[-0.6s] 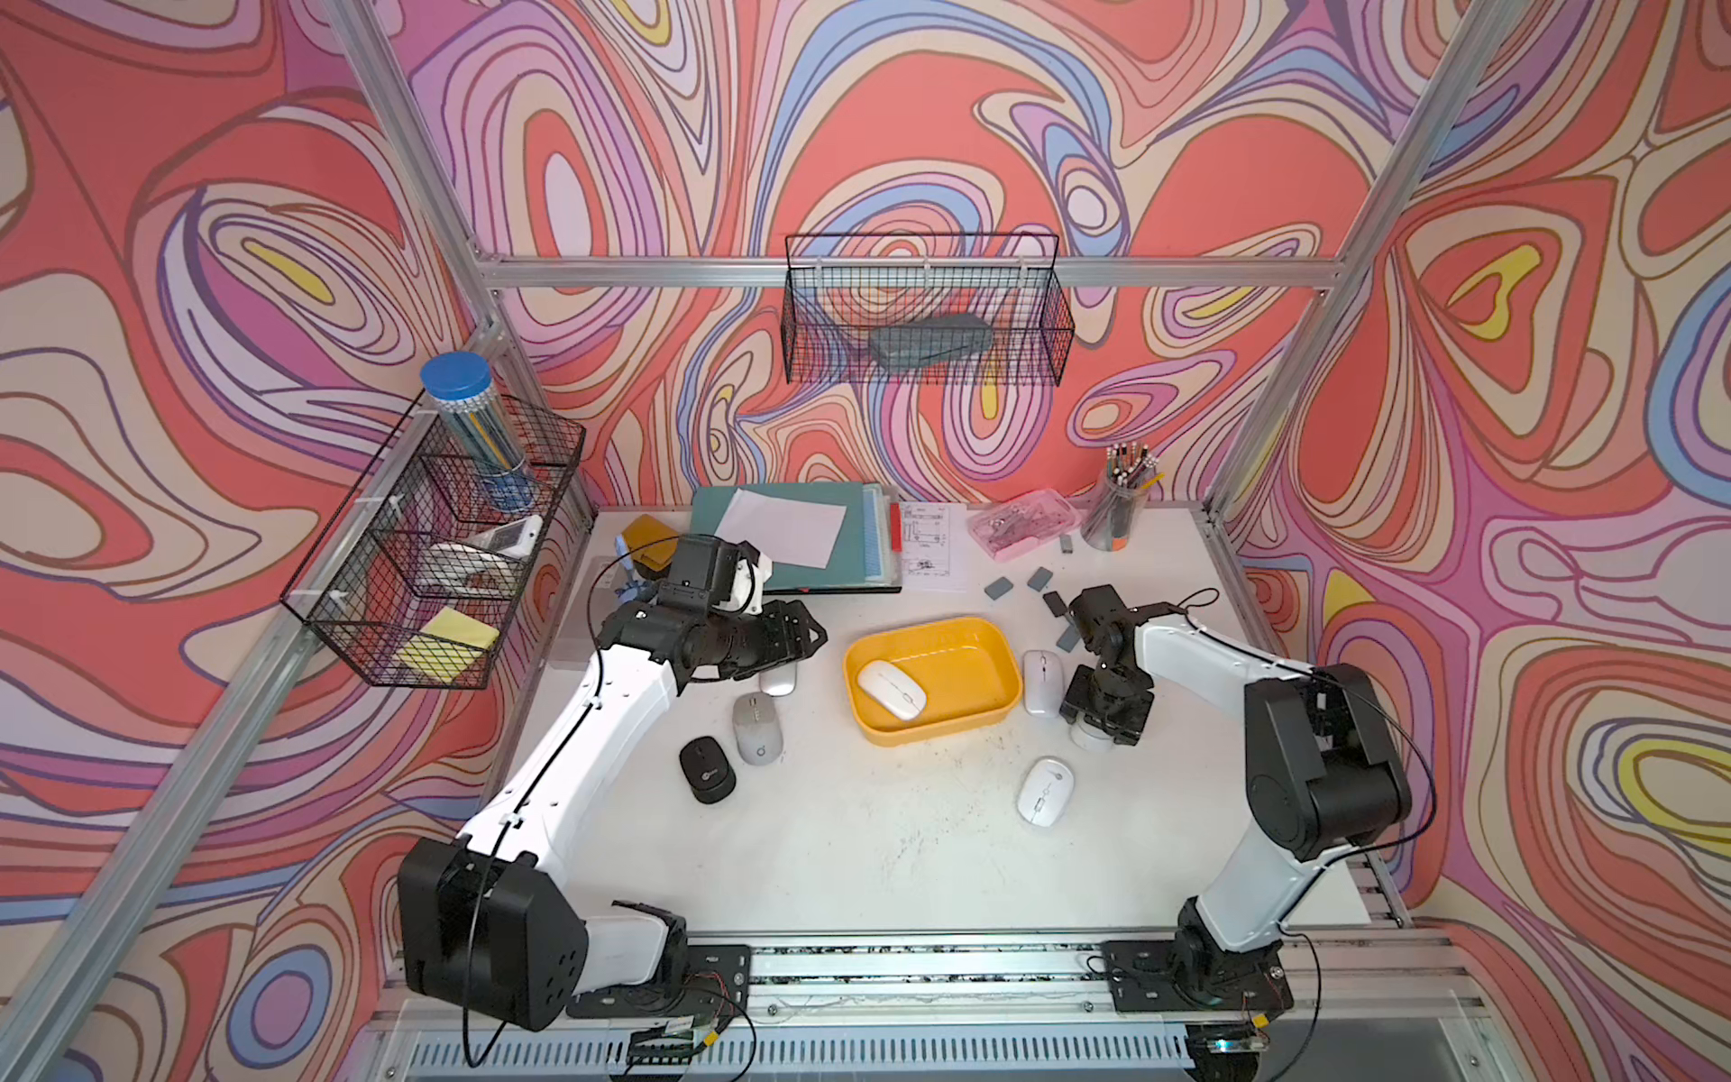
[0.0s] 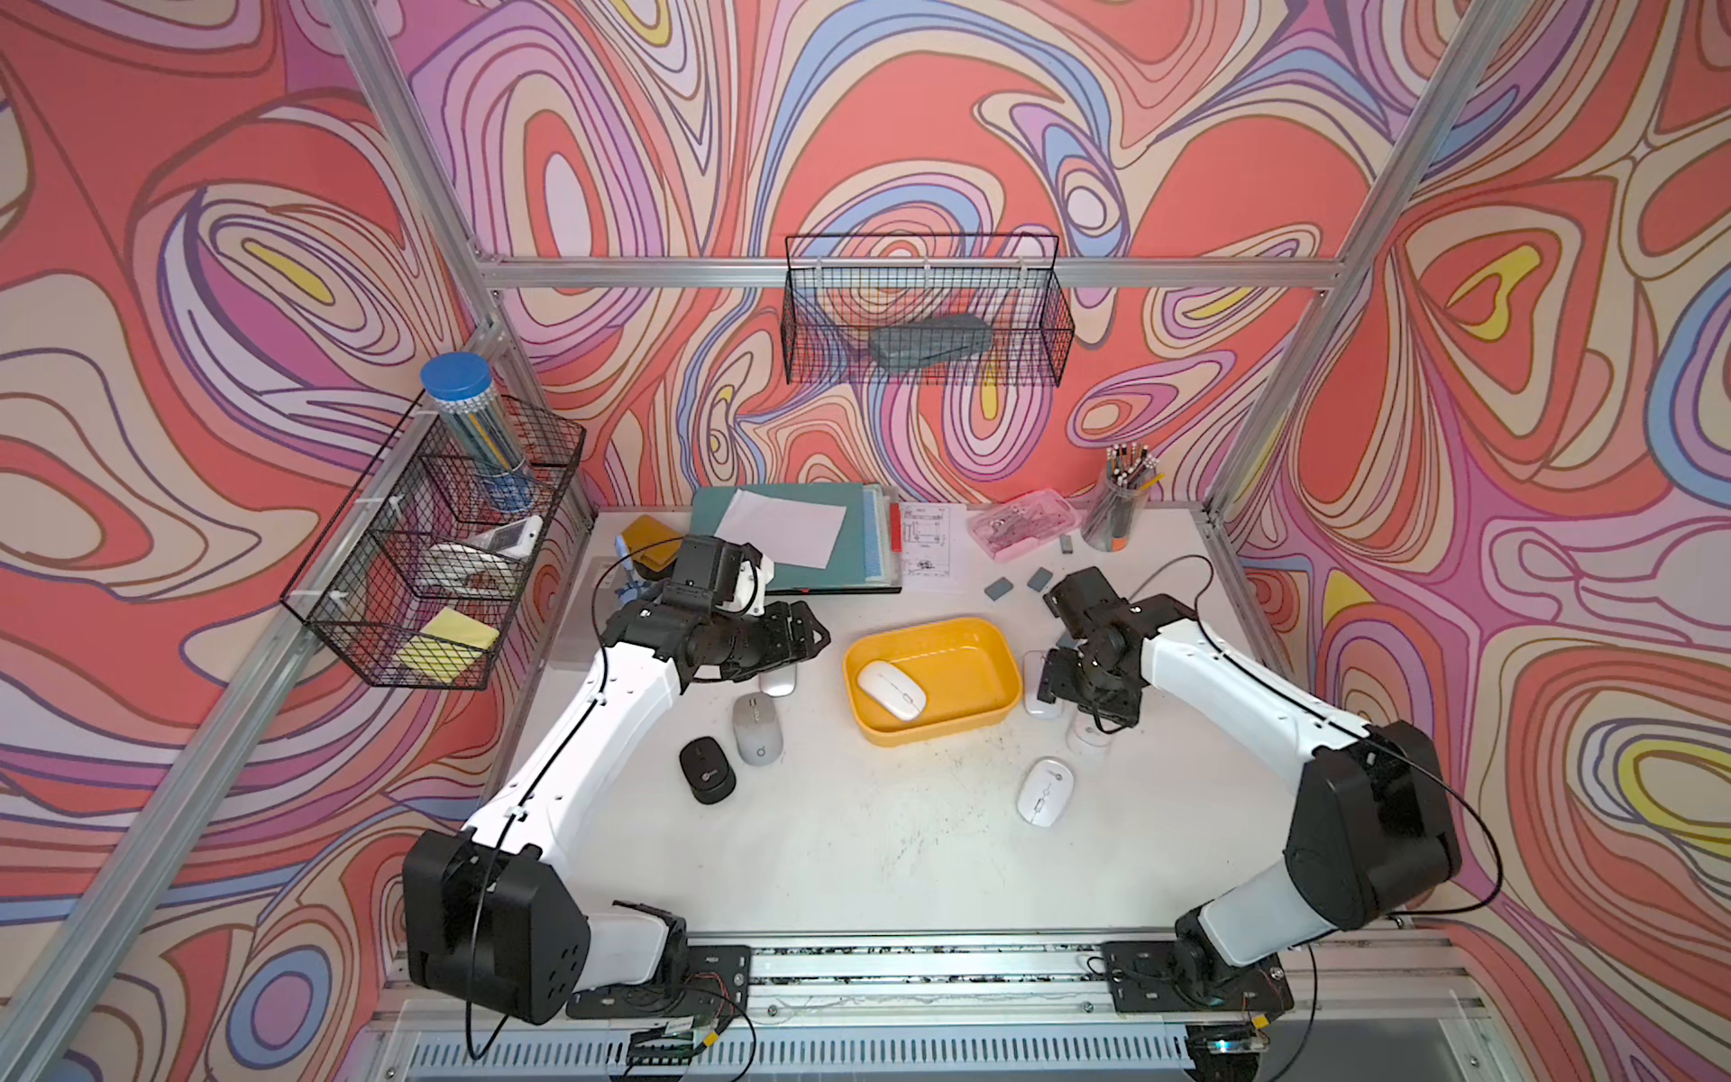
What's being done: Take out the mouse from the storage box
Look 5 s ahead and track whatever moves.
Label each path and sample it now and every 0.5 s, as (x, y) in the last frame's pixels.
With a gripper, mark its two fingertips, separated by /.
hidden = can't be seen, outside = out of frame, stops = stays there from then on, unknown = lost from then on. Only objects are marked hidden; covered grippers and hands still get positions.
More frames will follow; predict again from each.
robot's right gripper: (1050, 696)/(1105, 712) (905, 697)/(955, 680) (880, 722)/(927, 695) (916, 702)/(964, 671) (939, 650)/(994, 635) (882, 646)/(938, 661) (876, 647)/(929, 672) (875, 655)/(926, 682) (880, 663)/(922, 686) (910, 674)/(960, 692) (897, 667)/(951, 682)

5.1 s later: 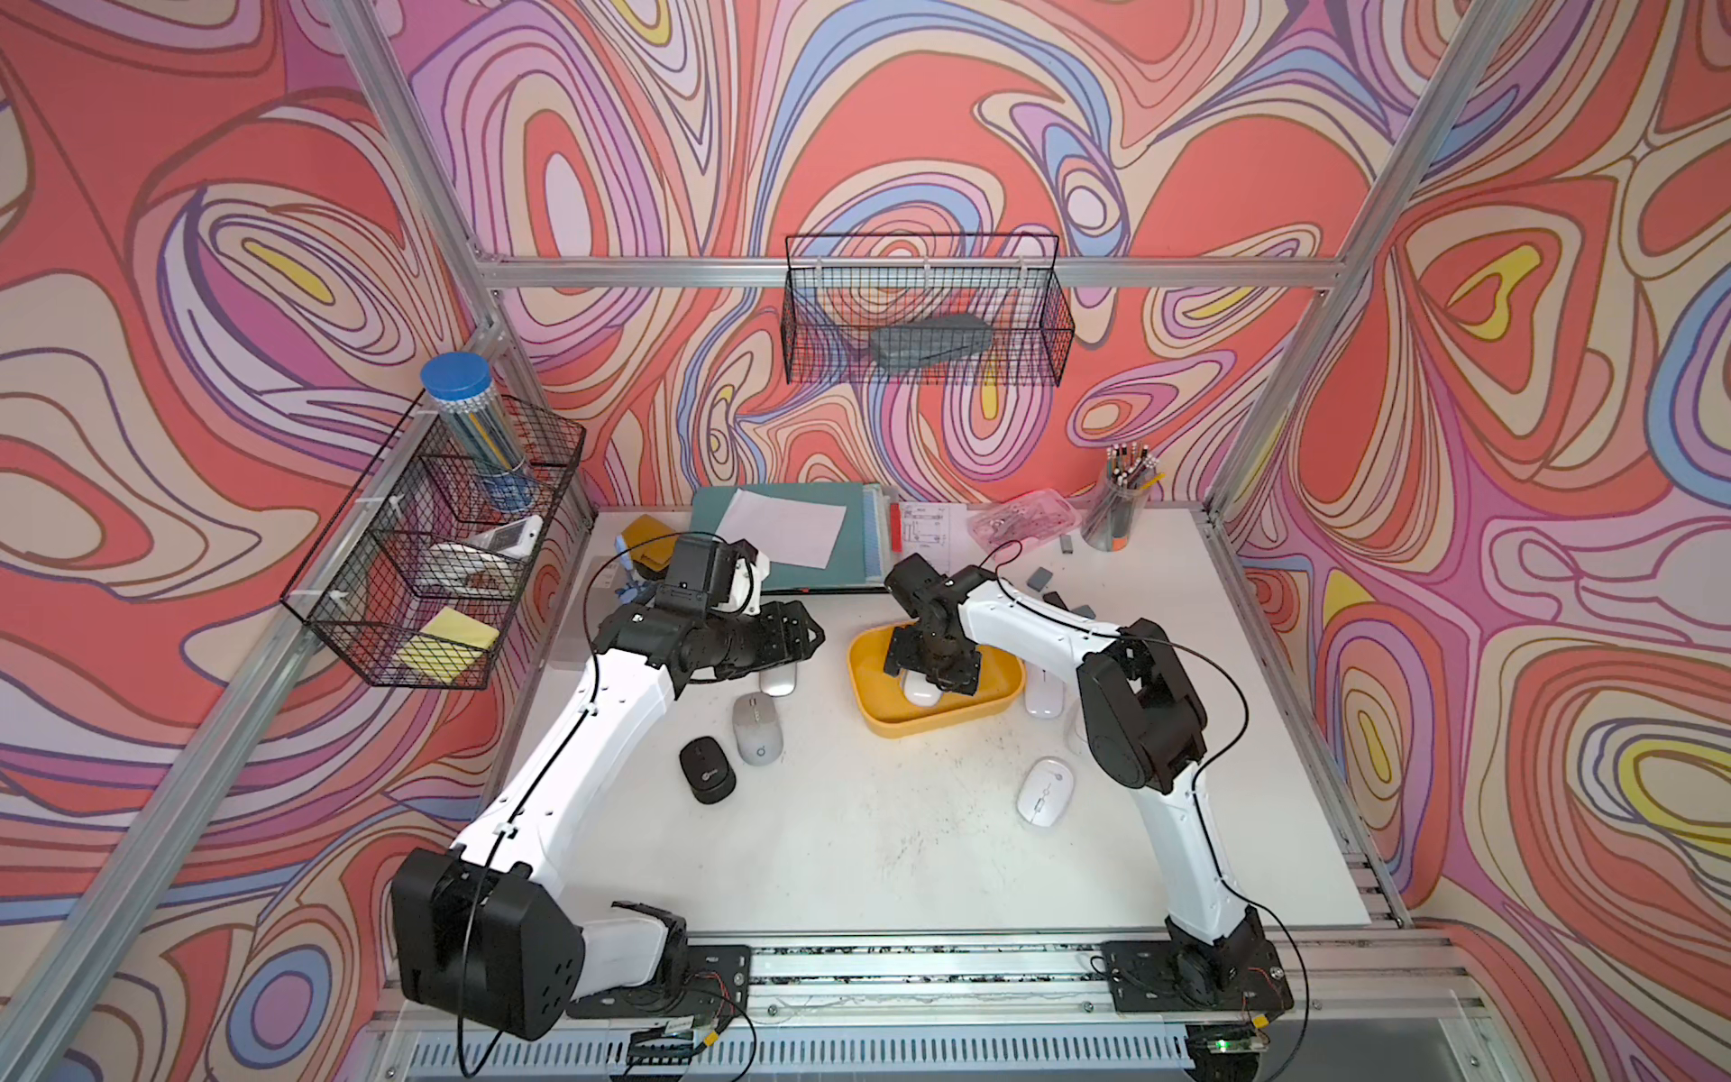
white computer mouse: (920, 682) (925, 682) (933, 676) (947, 649) (971, 711) (963, 793) (941, 795) stops
robot's left gripper: (778, 650)/(823, 637) (778, 650)/(823, 637) (778, 650)/(823, 637) (778, 650)/(823, 637) (777, 650)/(822, 637) (772, 649)/(818, 636) (772, 649)/(818, 636) (773, 649)/(821, 636) (715, 630)/(783, 615) (666, 662)/(736, 656) (663, 670)/(730, 667)
robot's right gripper: (898, 673)/(952, 688) (913, 675)/(947, 682) (920, 670)/(955, 674) (931, 639)/(968, 643) (947, 705)/(990, 705) (941, 796)/(983, 793) (920, 802)/(965, 798) (914, 783)/(985, 777) (992, 619)/(1075, 614) (1095, 571)/(1173, 574) (1082, 642)/(1150, 642)

